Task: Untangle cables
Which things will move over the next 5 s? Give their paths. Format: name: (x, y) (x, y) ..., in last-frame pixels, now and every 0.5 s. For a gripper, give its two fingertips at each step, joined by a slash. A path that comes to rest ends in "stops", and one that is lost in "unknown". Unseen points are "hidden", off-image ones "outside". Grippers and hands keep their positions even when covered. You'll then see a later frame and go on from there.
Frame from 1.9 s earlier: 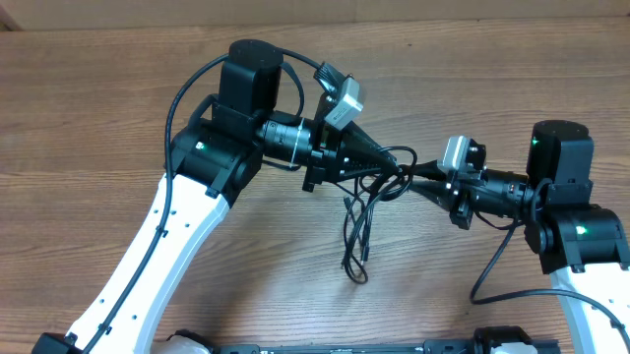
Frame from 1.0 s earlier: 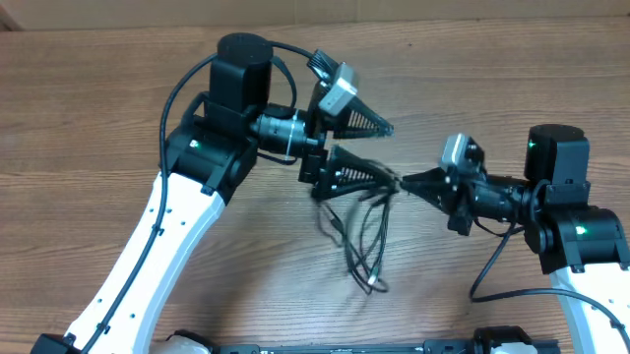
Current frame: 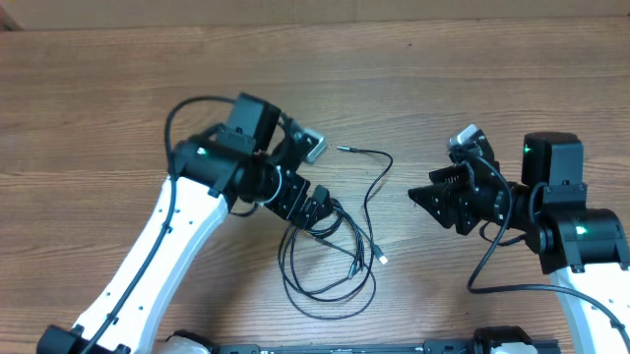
black cable with silver plug: (333, 254) (333, 254) (333, 254) (333, 254) (333, 254) (332, 253) (333, 241) (336, 223) (339, 204) (342, 194) (345, 185)
long thin black cable: (337, 248) (337, 248) (337, 248) (337, 248) (337, 248) (337, 248) (339, 237) (343, 220) (348, 203) (354, 192) (360, 183)
coiled black USB cable: (324, 258) (324, 258) (324, 258) (324, 258) (324, 258) (323, 256) (324, 246) (327, 231) (329, 215) (332, 205) (334, 195)
robot's left gripper: (293, 185)/(331, 210) (301, 221)/(306, 223) (296, 224)/(341, 222) (301, 247)/(335, 223) (307, 249)/(331, 222) (301, 239)/(317, 221) (301, 232)/(311, 221) (309, 229)/(309, 229) (325, 187)/(325, 187) (332, 156)/(332, 156) (347, 152)/(348, 152)
robot's right gripper: (413, 192)/(429, 177) (413, 192)/(429, 178) (412, 192)/(427, 179) (413, 192)/(427, 179) (413, 194)/(427, 181) (413, 194)/(427, 182) (412, 193)/(425, 182) (412, 194)/(423, 185) (412, 193)/(422, 186) (396, 196)/(405, 183) (392, 201)/(399, 186)

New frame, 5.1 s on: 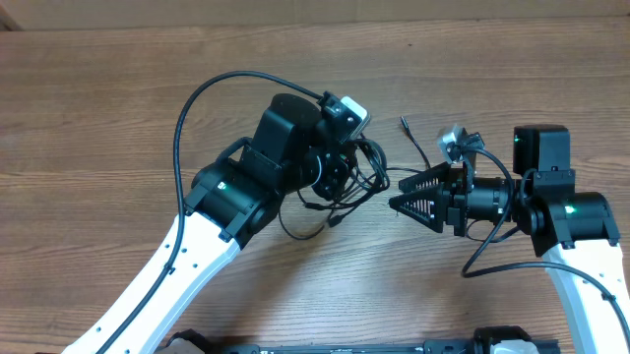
black cable with silver plug: (348, 182) (358, 192) (368, 202) (370, 203) (367, 200) (367, 196) (367, 192) (370, 179) (385, 163) (387, 162) (390, 161)
long thin black cable: (362, 181) (369, 185) (376, 190) (378, 190) (376, 188) (376, 185) (376, 182) (382, 172) (401, 167) (405, 166) (410, 164)
coiled black USB cable: (337, 193) (346, 199) (356, 206) (358, 207) (356, 204) (357, 202) (357, 200) (358, 186) (370, 171) (373, 165) (376, 160)
robot's left gripper: (352, 148)/(353, 148) (365, 159)/(366, 159) (385, 179)/(385, 179) (378, 175)/(378, 176) (379, 170)/(379, 171) (378, 171)/(379, 171) (368, 160)/(397, 201) (368, 166)/(410, 196) (359, 153)/(412, 172) (352, 157)/(404, 174) (318, 144)/(367, 154)
robot's right gripper: (392, 202)/(399, 186) (392, 197)/(399, 180) (392, 190)/(399, 174) (393, 187)/(398, 177) (395, 186)/(397, 181) (396, 183)/(396, 183) (400, 172)/(400, 172) (403, 151)/(403, 151) (405, 144)/(405, 144) stops

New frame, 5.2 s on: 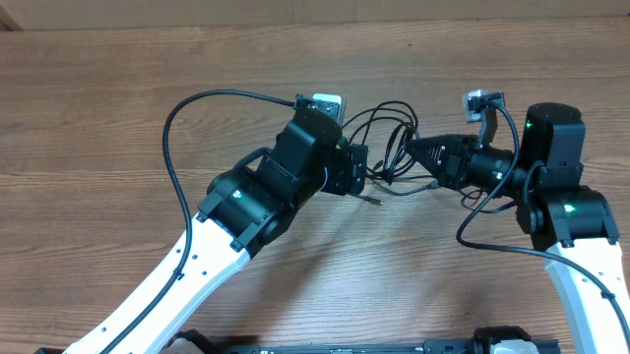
long thin black cable: (411, 163) (411, 164) (410, 163) (408, 162) (409, 164) (412, 166) (419, 170) (426, 173) stops
robot's left gripper: (315, 144)/(364, 153) (345, 153)/(391, 174) (363, 159)/(391, 171) (365, 164)/(380, 170) (374, 168)/(374, 168) (392, 158)/(392, 158) (401, 159)/(401, 159) (406, 159)/(406, 159) (412, 158)/(412, 158) (418, 162)/(419, 162) (389, 172)/(390, 172)
robot's right gripper: (410, 146)/(410, 146) (408, 147)/(408, 147) (407, 148)/(407, 148) (406, 152)/(406, 152) (407, 152)/(407, 152) (404, 158)/(417, 156) (408, 157)/(420, 156) (407, 152)/(415, 153) (408, 145)/(414, 146) (411, 148)/(411, 148) (417, 149)/(417, 149)

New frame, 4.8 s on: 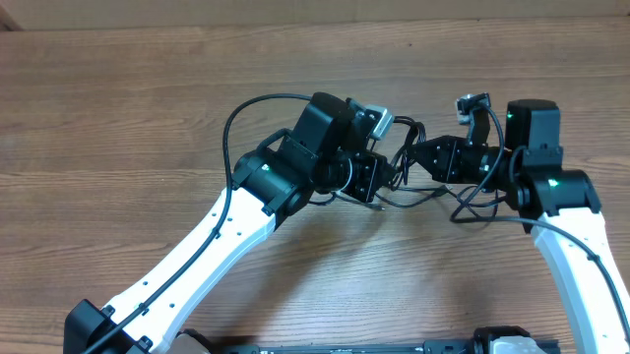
black cable with silver plug: (399, 168) (406, 164) (406, 167) (407, 167) (406, 168) (405, 168) (404, 168) (400, 167) (398, 168) (402, 165) (411, 161)
long thin black cable: (424, 174) (428, 171) (430, 173) (430, 173) (430, 173) (429, 174) (429, 174) (428, 173) (426, 174) (431, 173) (440, 170)
coiled black USB cable: (383, 162) (390, 159) (391, 162) (391, 162) (390, 163) (389, 163) (387, 163) (384, 161) (381, 161) (386, 159) (396, 155)
robot's left gripper: (393, 173)/(393, 173) (393, 168)/(393, 168) (390, 164)/(431, 182) (390, 171)/(416, 181) (402, 173)/(414, 178) (409, 176)/(410, 176) (400, 178)/(401, 178) (371, 169)/(371, 170) (377, 164)/(377, 164) (395, 157)/(396, 157) (410, 153)/(410, 153)
robot's right gripper: (413, 150)/(413, 150) (421, 149)/(421, 149) (421, 150)/(421, 150) (420, 150)/(420, 150) (415, 152)/(415, 152) (414, 152)/(415, 152) (417, 151)/(417, 151) (430, 148)/(430, 148) (427, 151)/(441, 151) (425, 154)/(442, 155) (424, 153)/(438, 156)

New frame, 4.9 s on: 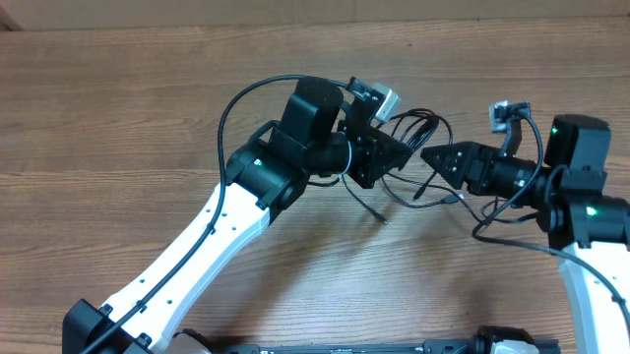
black cable with silver plug: (409, 161) (419, 161) (433, 163) (429, 170) (415, 175) (405, 173) (398, 160) (396, 143) (422, 154) (449, 165) (421, 167)
long thin black cable: (439, 170) (446, 171) (455, 173) (449, 180) (443, 190) (437, 191) (436, 187) (430, 179) (445, 191) (461, 203) (430, 202)
coiled black USB cable: (394, 155) (404, 156) (417, 158) (410, 162) (399, 165) (386, 160) (387, 156) (379, 144) (403, 153) (426, 163) (399, 158)
robot's left gripper: (409, 152)/(409, 152) (417, 158)/(417, 158) (437, 170)/(437, 170) (404, 166)/(404, 166) (375, 171)/(375, 171) (363, 170)/(363, 170) (374, 163)/(374, 163) (381, 131)/(382, 131) (413, 145)/(413, 145) (447, 177)/(447, 177) (380, 119)/(380, 119)
robot's right gripper: (424, 154)/(439, 156) (423, 154)/(437, 156) (430, 154)/(430, 154) (429, 156)/(429, 156) (426, 155)/(426, 155) (424, 155)/(430, 155) (421, 157)/(437, 158) (426, 160)/(446, 165) (423, 155)/(445, 157) (428, 145)/(456, 152) (431, 153)/(464, 165)

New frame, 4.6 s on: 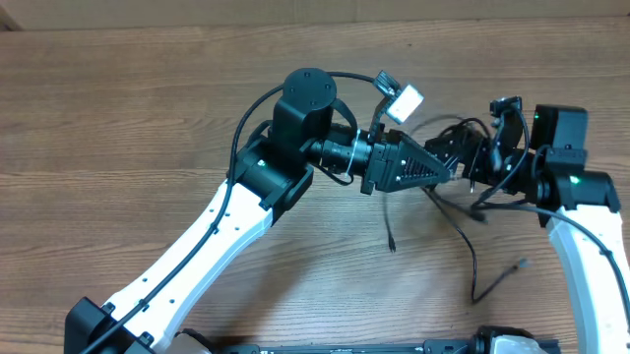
black cable with silver plug: (454, 167) (413, 167) (372, 166) (340, 165) (340, 158) (340, 158) (340, 158) (333, 128) (313, 64) (289, 57) (221, 63)
long thin black cable: (464, 206) (421, 201) (379, 196) (345, 193) (344, 192) (344, 192) (344, 192) (341, 188) (309, 190) stops
coiled black USB cable: (431, 165) (391, 156) (350, 148) (319, 144) (326, 159) (326, 159) (326, 159) (316, 153) (285, 152) stops
robot's left gripper: (447, 175)/(447, 175) (366, 113)/(366, 113) (311, 104)/(311, 104) (245, 93)/(266, 91) (225, 135)/(265, 129) (265, 138)/(309, 150) (291, 158)/(308, 164) (317, 102)/(317, 102) (304, 31)/(304, 32) outside outside
robot's right gripper: (430, 146)/(461, 156) (430, 153)/(463, 165) (428, 152)/(461, 164) (426, 156)/(459, 168) (421, 157)/(451, 168) stops

